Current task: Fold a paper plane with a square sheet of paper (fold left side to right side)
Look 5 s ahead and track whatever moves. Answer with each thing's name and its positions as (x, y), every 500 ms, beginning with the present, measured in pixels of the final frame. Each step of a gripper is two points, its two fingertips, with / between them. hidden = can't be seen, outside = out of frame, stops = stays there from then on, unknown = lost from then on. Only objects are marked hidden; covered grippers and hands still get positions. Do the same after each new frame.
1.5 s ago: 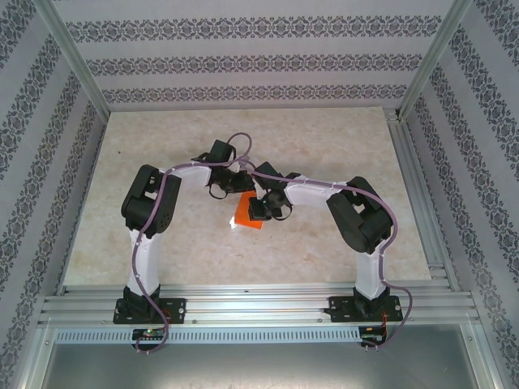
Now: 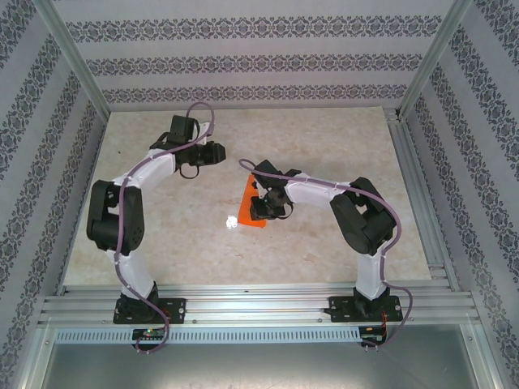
robot's left gripper: (220, 156)/(225, 155) (227, 191)/(232, 190) (244, 194)/(248, 193) (246, 198)/(251, 197) (246, 202)/(250, 201) (244, 208)/(248, 208) (239, 224)/(243, 224) (227, 220)/(236, 222) (235, 212)/(248, 221) (234, 211)/(250, 214) (234, 214)/(249, 214)
robot's right gripper: (254, 219)/(258, 219) (258, 184)/(261, 184) (257, 187)/(259, 188) (251, 179)/(252, 180) (251, 182)/(252, 182) (252, 182)/(254, 182) (253, 182)/(254, 183) (252, 180)/(256, 181) (282, 175)/(290, 178) (278, 190)/(286, 194) (266, 187)/(275, 190)

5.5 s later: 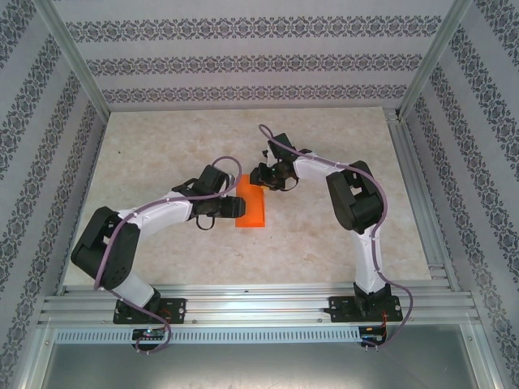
robot's left gripper: (226, 210)/(242, 210) (229, 215)/(245, 219) (243, 214)/(261, 227) (251, 213)/(266, 227) (254, 216)/(258, 219) (255, 221)/(255, 221) (248, 212)/(249, 213) (245, 207)/(245, 207) (241, 209)/(241, 209) stops
robot's right gripper: (252, 184)/(259, 186) (250, 184)/(258, 187) (250, 183)/(257, 187) (250, 183)/(257, 187) (250, 184)/(258, 188) (250, 177)/(260, 182) (270, 185)/(276, 188) (258, 210)/(259, 210) (258, 221)/(259, 221) stops

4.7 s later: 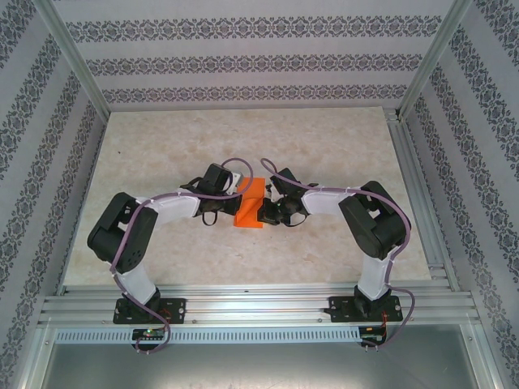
robot's right gripper: (258, 222)/(258, 222) (258, 222)/(258, 222) (258, 222)/(258, 222) (258, 222)/(258, 222) (258, 222)/(258, 222) (258, 222)/(258, 222) (257, 222)/(258, 222) (257, 222)/(258, 222) (257, 222)/(257, 222) (256, 222)/(258, 222) (257, 206)/(257, 206)

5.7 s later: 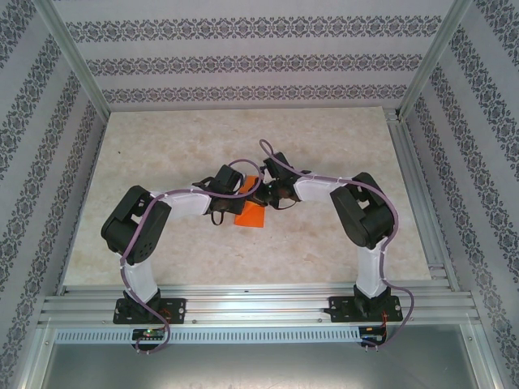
robot's left gripper: (238, 204)/(238, 204) (238, 204)/(238, 204) (238, 204)/(239, 204) (238, 204)/(239, 204) (229, 189)/(233, 189) (249, 210)/(249, 210) (251, 215)/(252, 215) stops
robot's right gripper: (247, 200)/(247, 200) (250, 203)/(250, 203) (251, 205)/(251, 205) (252, 206)/(252, 206) (251, 206)/(251, 206) (251, 206)/(251, 206) (251, 206)/(251, 206) (251, 206)/(251, 206) (255, 200)/(255, 201) (255, 210)/(255, 210) (257, 208)/(257, 208)

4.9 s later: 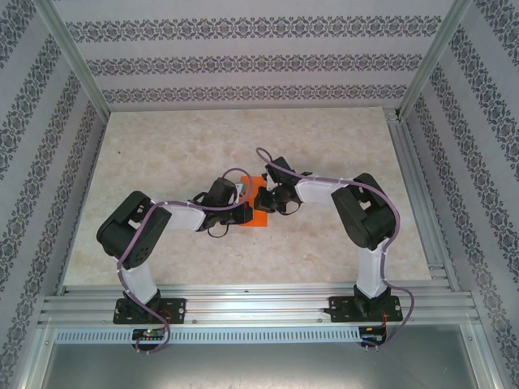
robot's left gripper: (251, 216)/(252, 216) (251, 216)/(251, 216) (251, 216)/(251, 216) (251, 216)/(251, 216) (245, 222)/(245, 222) (234, 232)/(234, 232) (245, 219)/(246, 219) stops
robot's right gripper: (256, 209)/(256, 209) (269, 198)/(269, 198) (260, 195)/(260, 195) (254, 208)/(254, 208) (253, 208)/(253, 208) (253, 208)/(254, 208) (254, 208)/(254, 208) (254, 207)/(254, 207) (254, 209)/(254, 210) (247, 214)/(247, 214) (249, 213)/(249, 213)

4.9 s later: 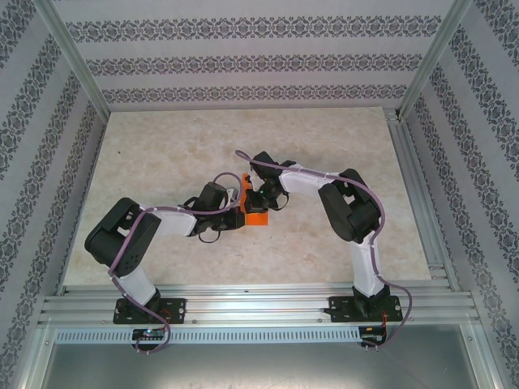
orange folded paper: (255, 199) (255, 199) (254, 200) (253, 201) (253, 201) (253, 201) (254, 199) (254, 199) (253, 199) (254, 186) (253, 176)
robot's left gripper: (244, 222)/(244, 222) (244, 222)/(244, 222) (244, 222)/(244, 222) (231, 197)/(242, 195) (234, 206)/(245, 203) (245, 203)/(246, 203) (246, 194)/(247, 194) (246, 195)/(246, 195) (241, 197)/(244, 196) (216, 195)/(232, 186) (239, 198)/(246, 186)
robot's right gripper: (248, 214)/(248, 214) (259, 205)/(260, 205) (271, 196)/(272, 196) (270, 195)/(277, 195) (268, 199)/(276, 199) (268, 203)/(276, 203) (266, 194)/(274, 199) (257, 192)/(262, 198) (258, 193)/(259, 194) (261, 183)/(261, 183) (259, 171)/(259, 171)

